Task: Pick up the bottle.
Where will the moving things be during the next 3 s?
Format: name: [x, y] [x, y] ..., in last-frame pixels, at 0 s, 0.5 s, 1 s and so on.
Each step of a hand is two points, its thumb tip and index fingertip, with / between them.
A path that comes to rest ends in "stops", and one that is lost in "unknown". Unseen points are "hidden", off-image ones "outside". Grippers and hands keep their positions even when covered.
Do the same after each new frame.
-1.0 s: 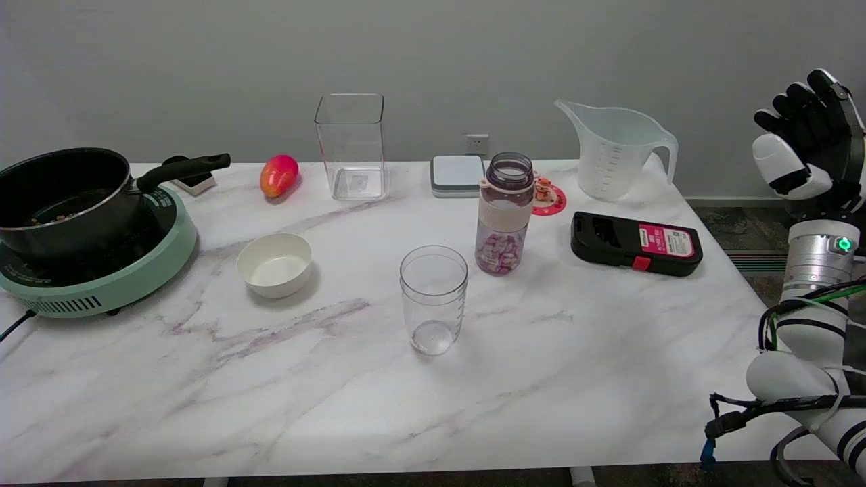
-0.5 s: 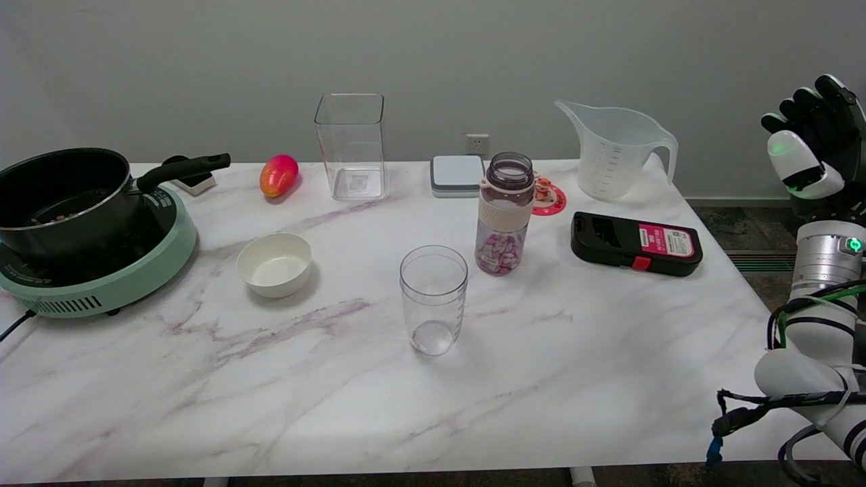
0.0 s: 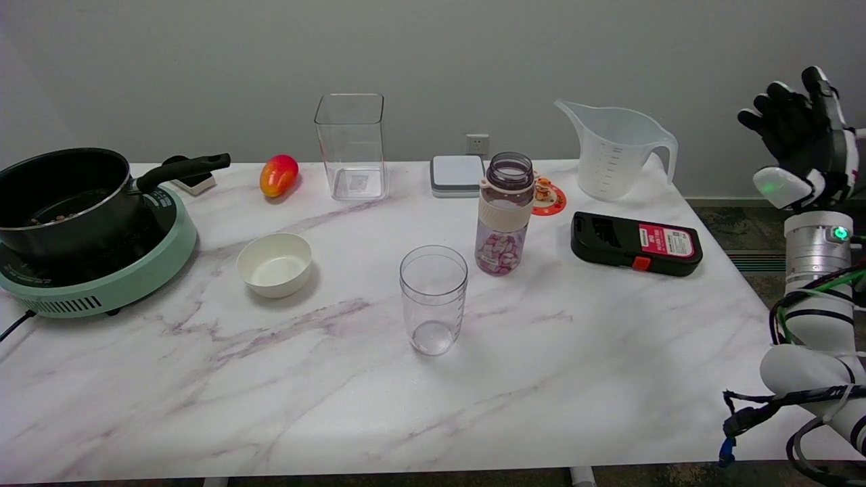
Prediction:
five-fingered robot hand: [760, 176]/[810, 70] [689, 210]/[671, 80] [633, 226]/[609, 108] [577, 242]/[547, 136] [539, 245]/[516, 156] [512, 240]/[505, 169] [486, 234]/[493, 183]

